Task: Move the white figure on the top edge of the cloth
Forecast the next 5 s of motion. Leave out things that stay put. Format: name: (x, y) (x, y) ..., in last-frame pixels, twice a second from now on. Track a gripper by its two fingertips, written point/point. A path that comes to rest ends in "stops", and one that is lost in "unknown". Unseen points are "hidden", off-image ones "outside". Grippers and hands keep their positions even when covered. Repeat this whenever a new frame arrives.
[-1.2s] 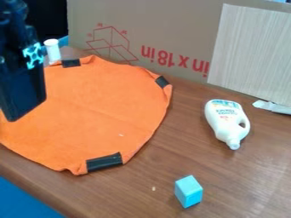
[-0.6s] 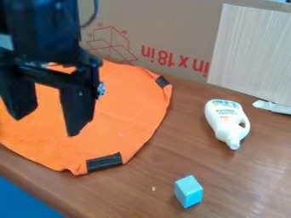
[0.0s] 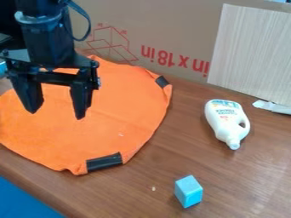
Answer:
small white cylindrical figure: hidden hidden hidden hidden (53, 51) (53, 51) (53, 51) (54, 51) (55, 48) (59, 45) (85, 50)
black robot gripper: (33, 113)/(80, 119) (38, 101)/(78, 100) (46, 85)/(81, 82) (54, 68)/(84, 63) (57, 56)/(84, 50) (53, 51)/(78, 44) (50, 48)/(73, 41) (48, 48)/(66, 42) (47, 45)/(62, 40) (50, 42)/(65, 37) (75, 46)/(91, 43)

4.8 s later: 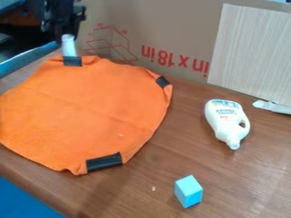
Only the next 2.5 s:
small white cylindrical figure: (69, 47) (102, 52) (113, 54) (126, 64) (134, 71) (140, 78)
black robot gripper: (60, 45)/(75, 40) (93, 47)/(109, 44) (103, 48)/(120, 46) (114, 57)/(134, 55) (119, 65)/(140, 62) (121, 71)/(145, 68)

